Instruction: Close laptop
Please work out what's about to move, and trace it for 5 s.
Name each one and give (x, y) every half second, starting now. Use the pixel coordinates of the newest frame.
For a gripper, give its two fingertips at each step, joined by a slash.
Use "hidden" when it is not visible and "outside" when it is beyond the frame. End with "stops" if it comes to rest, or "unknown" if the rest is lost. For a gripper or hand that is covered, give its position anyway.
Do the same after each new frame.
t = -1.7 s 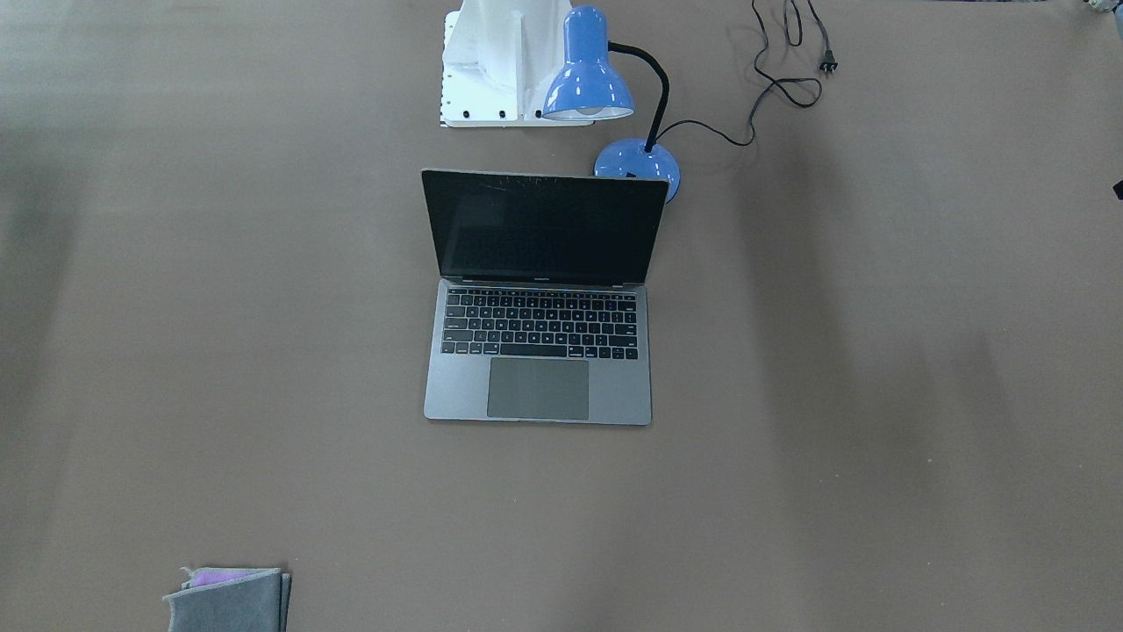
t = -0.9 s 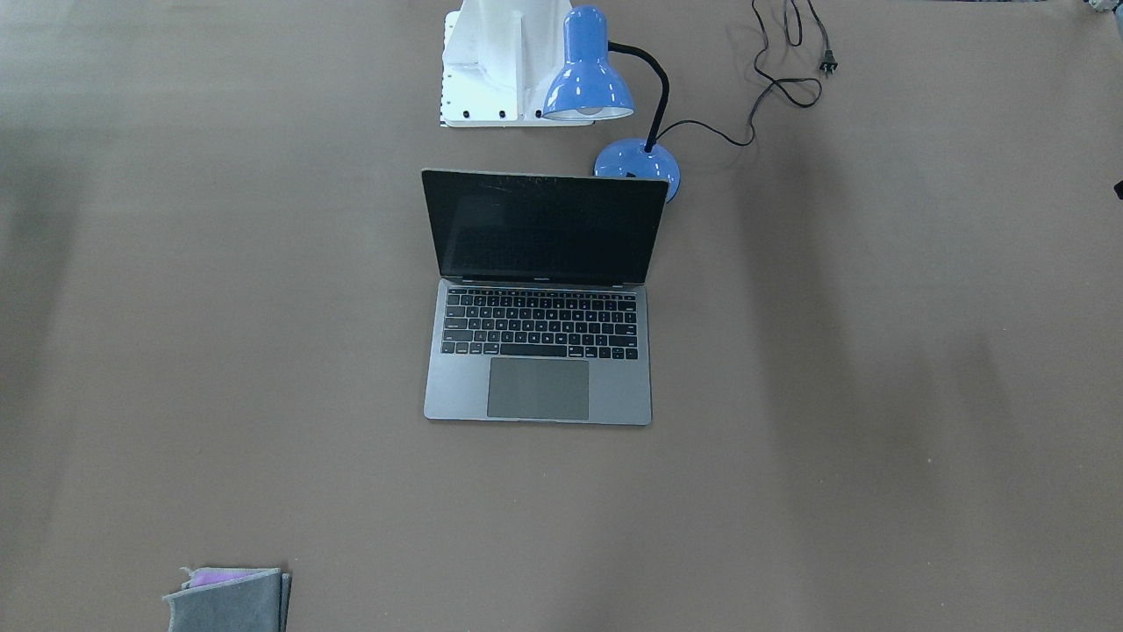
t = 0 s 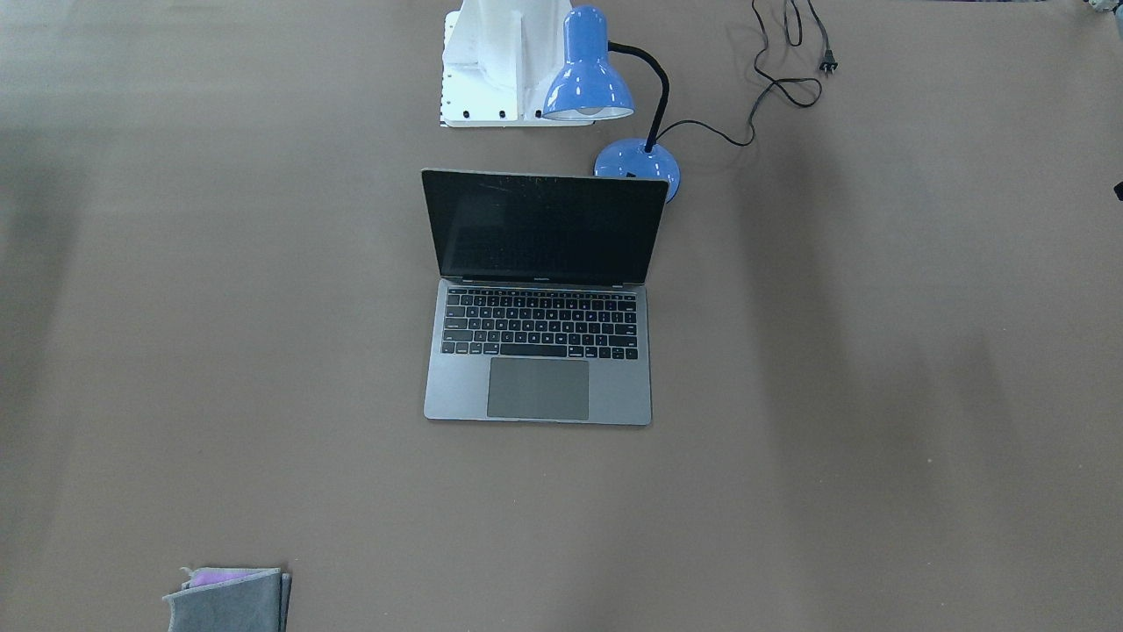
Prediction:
robot's left gripper: outside/(1120, 196) outside outside/(1097, 266) (983, 300)/(926, 303) (841, 273)/(792, 276) (774, 248)/(753, 248) (703, 203)/(703, 203) (651, 169)/(651, 169) (615, 162)/(615, 162) (613, 168)/(613, 168) (613, 190)/(613, 190)
robot's right gripper: outside outside outside (138, 262)/(70, 280) (289, 182)/(236, 190) (323, 133)/(297, 137) (337, 117)/(337, 117) (394, 104)/(394, 104) (441, 118)/(441, 118) (451, 129)/(451, 129) (463, 154)/(463, 154)

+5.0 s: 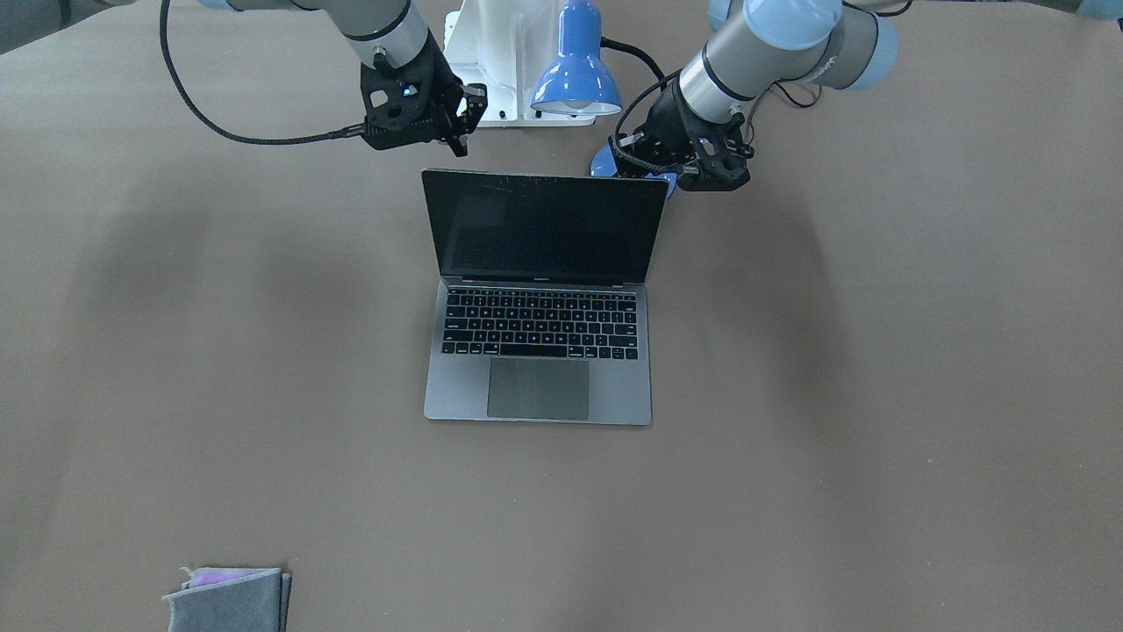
silver laptop: (542, 297) (542, 306) (541, 326) (540, 346) stops
robot's left gripper: (613, 190)/(613, 190) (602, 208)/(602, 208) (594, 243)/(594, 243) (587, 265)/(587, 265) (580, 307)/(580, 307) (585, 341)/(585, 341) (578, 365)/(578, 365) (580, 374)/(580, 374) (578, 370)/(578, 370) (619, 378)/(612, 379) (814, 382)/(750, 380)
robot's right gripper: (463, 154)/(463, 154) (470, 178)/(470, 178) (475, 216)/(475, 216) (494, 272)/(494, 272) (501, 322)/(501, 322) (503, 366)/(503, 366) (509, 371)/(509, 371) (513, 370)/(513, 370) (504, 373)/(504, 373) (435, 387)/(426, 388) (219, 403)/(150, 416)

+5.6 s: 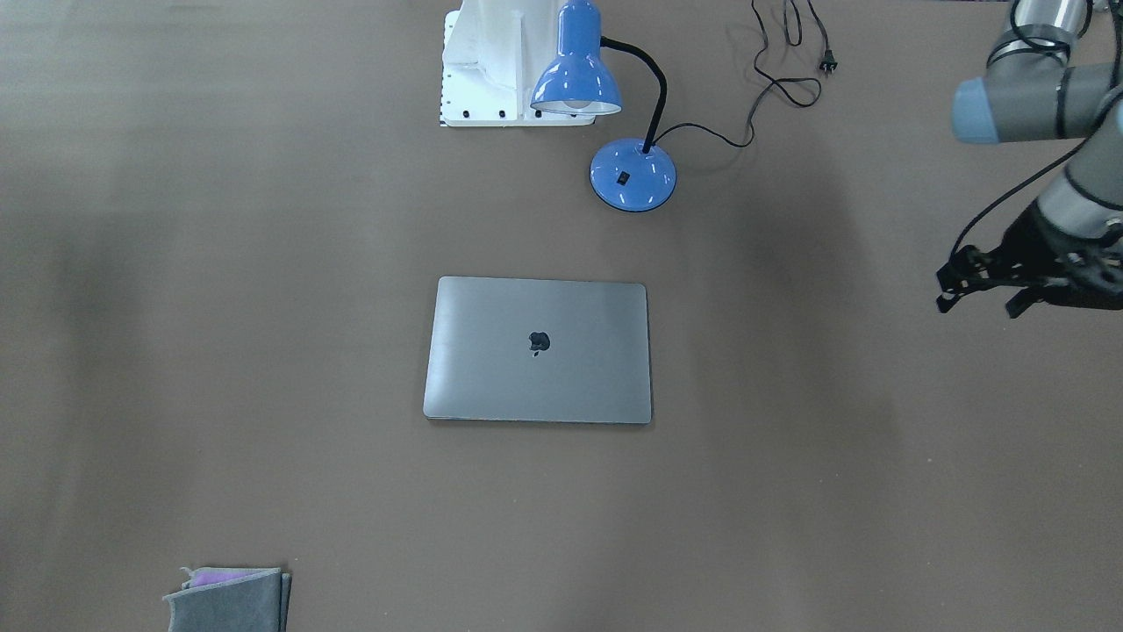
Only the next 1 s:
robot's left gripper: (1007, 316)/(942, 310) outside/(1072, 251) outside/(1114, 237)

